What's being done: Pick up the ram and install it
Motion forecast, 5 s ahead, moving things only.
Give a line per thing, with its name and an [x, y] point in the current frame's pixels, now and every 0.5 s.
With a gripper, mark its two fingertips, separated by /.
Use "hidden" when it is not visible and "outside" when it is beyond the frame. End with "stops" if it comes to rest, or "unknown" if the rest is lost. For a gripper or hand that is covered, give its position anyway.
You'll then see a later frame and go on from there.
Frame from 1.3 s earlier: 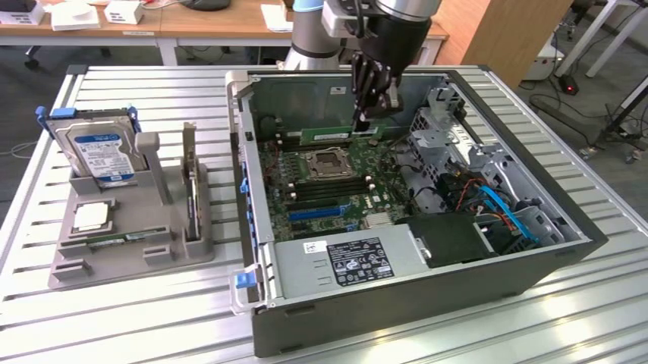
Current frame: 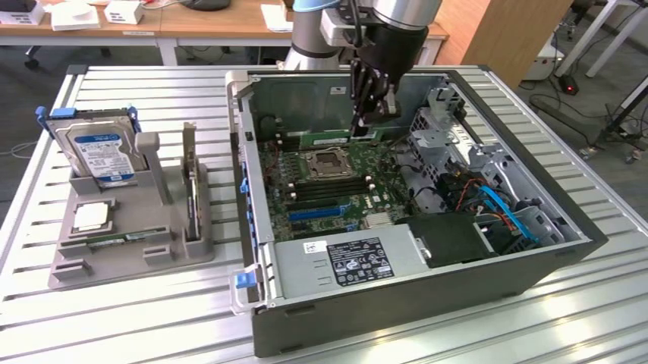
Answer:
green RAM stick: [340, 138] [340, 140] [340, 142] [339, 145] [339, 147] [339, 149] [338, 151] [338, 154] stops
gripper: [353, 152]/[353, 152] [353, 154]/[353, 155] [353, 157]/[353, 158] [353, 160]/[353, 160] [352, 162]/[352, 163] [352, 165]/[352, 165] [352, 166]/[352, 167] [351, 169]/[352, 169] stops

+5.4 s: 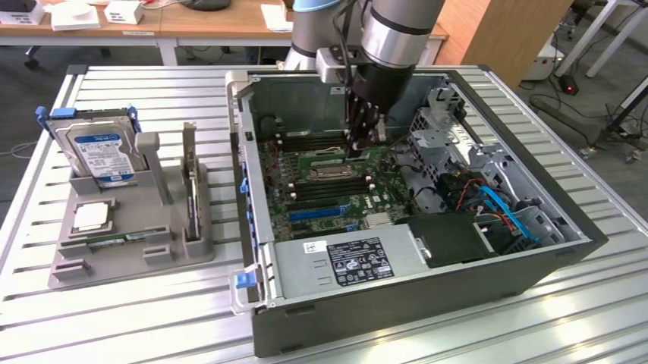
gripper: [351, 174]/[351, 174] [351, 175]/[351, 176] [350, 177]/[350, 178] [350, 179]/[350, 180] [350, 180]/[350, 180] [350, 182]/[350, 182] [349, 183]/[349, 183] stops

